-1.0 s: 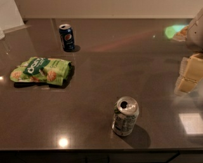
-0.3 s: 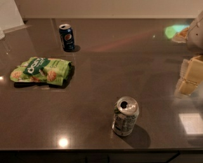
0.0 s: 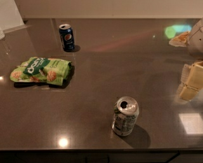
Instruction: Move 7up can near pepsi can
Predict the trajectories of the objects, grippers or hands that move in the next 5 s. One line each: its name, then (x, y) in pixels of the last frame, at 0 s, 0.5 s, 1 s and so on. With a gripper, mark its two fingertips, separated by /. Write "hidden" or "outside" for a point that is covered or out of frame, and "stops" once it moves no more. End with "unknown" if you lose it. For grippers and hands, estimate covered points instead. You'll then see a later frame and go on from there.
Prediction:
silver and green 7up can: (125, 116) (125, 116) (125, 116) (125, 116) (125, 116) (124, 115) (123, 107) (115, 89) (107, 70) (102, 57) (98, 50)
robot gripper with yellow fingers: (170, 43)/(179, 102) (150, 63)/(164, 129) (135, 74)/(146, 142) (124, 79)/(132, 145) (119, 86)/(124, 143) (116, 95)/(119, 129) (114, 91)/(115, 116) (109, 72)/(105, 95) (103, 54)/(96, 74) (98, 43)/(91, 58) (94, 36)/(87, 50)

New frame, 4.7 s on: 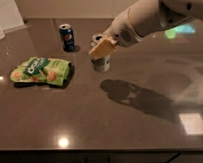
silver and green 7up can: (100, 53) (96, 48) (93, 44) (90, 40) (88, 38) (88, 37) (88, 38) (85, 38) (84, 39) stops
robot gripper with yellow fingers: (96, 39)/(89, 53) (93, 35)/(86, 48) (89, 31)/(82, 43) (86, 28)/(79, 39) (85, 26)/(78, 36) (85, 26)/(78, 36) (85, 26)/(78, 36) (82, 28)/(76, 37) (82, 28)/(75, 37) (80, 29)/(74, 38) (80, 30)/(74, 39)

